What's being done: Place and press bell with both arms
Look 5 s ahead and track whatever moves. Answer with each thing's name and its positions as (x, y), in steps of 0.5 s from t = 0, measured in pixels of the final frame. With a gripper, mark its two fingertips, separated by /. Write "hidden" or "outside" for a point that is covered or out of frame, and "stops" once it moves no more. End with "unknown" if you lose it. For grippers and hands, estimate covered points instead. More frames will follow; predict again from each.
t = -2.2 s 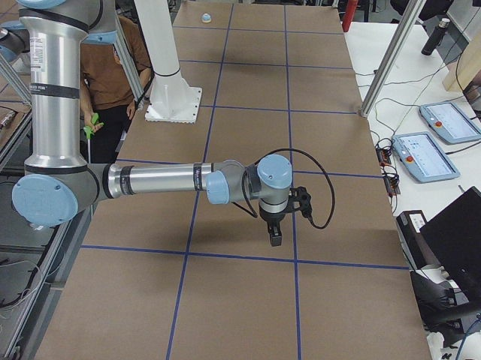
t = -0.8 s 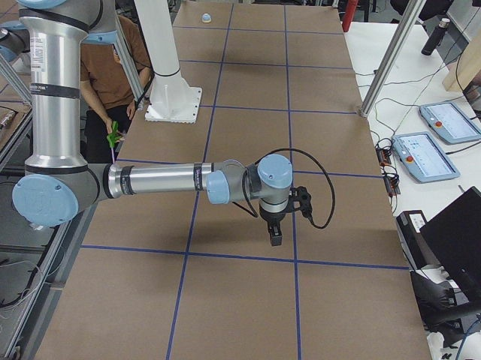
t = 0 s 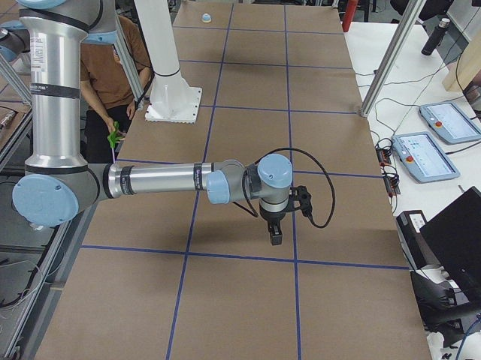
robot's left gripper: outside outside outside/(241, 5) (230, 6)/(227, 12) (223, 8)/(218, 13) (219, 10)/(214, 15) (218, 13)/(212, 18) (216, 18)/(210, 23) (213, 16)/(208, 21) stops
robot's right gripper: (269, 216)/(274, 241) (270, 214)/(276, 238) (273, 210)/(280, 234) (278, 205)/(287, 228) (278, 201)/(287, 223) (276, 198)/(285, 220) (274, 195)/(284, 217) (273, 194)/(282, 216) stops

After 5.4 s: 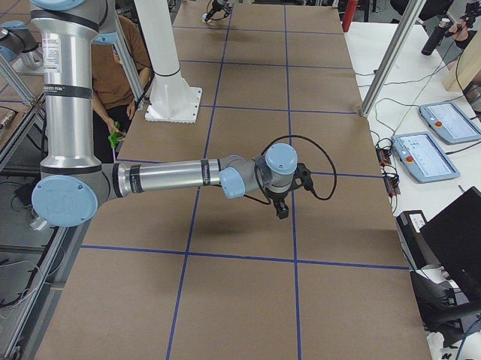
small blue and white bell: (206, 18) (204, 18) (205, 20) (213, 28) (220, 36) (238, 43) (249, 62) (257, 84) (257, 91) (257, 98) (257, 106)
robot's left gripper: (211, 17)/(206, 22) (209, 18)/(205, 21) (207, 19)/(203, 21) (207, 23)/(204, 25) (221, 37)/(219, 39) (241, 43)/(239, 46) (254, 59)/(254, 64) (259, 82)/(259, 88) (260, 97)/(261, 104) (260, 101)/(260, 108) (259, 102)/(259, 110)

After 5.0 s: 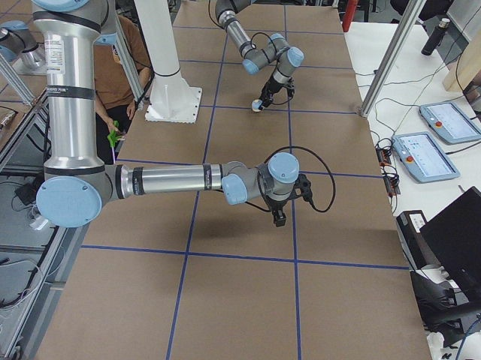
robot's left gripper: (259, 102)/(259, 110) (258, 104)/(258, 111) (260, 101)/(260, 111) (273, 79)/(275, 88) (277, 44)/(277, 50) (276, 24)/(275, 30) (277, 19)/(275, 25) (277, 16)/(275, 22) stops
robot's right gripper: (270, 199)/(276, 221) (270, 199)/(276, 221) (270, 198)/(277, 221) (273, 196)/(280, 218) (282, 171)/(287, 192) (280, 124)/(279, 142) (259, 108)/(258, 111) (255, 99)/(255, 99) (256, 101)/(256, 101) stops

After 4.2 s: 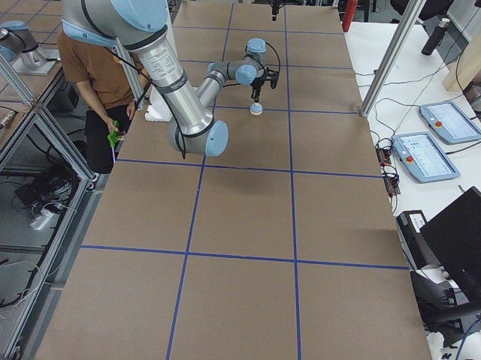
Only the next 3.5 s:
robot's left gripper: (277, 15)/(274, 21) (276, 14)/(273, 21) (274, 13)/(272, 20) (274, 13)/(271, 19) (271, 5)/(267, 12) outside/(265, 4) outside outside
robot's right gripper: (256, 102)/(256, 102) (255, 105)/(255, 105) (261, 103)/(261, 103) (270, 121)/(270, 122) (280, 147)/(281, 161) (278, 185)/(282, 207) (269, 213)/(274, 238) (262, 215)/(267, 241)

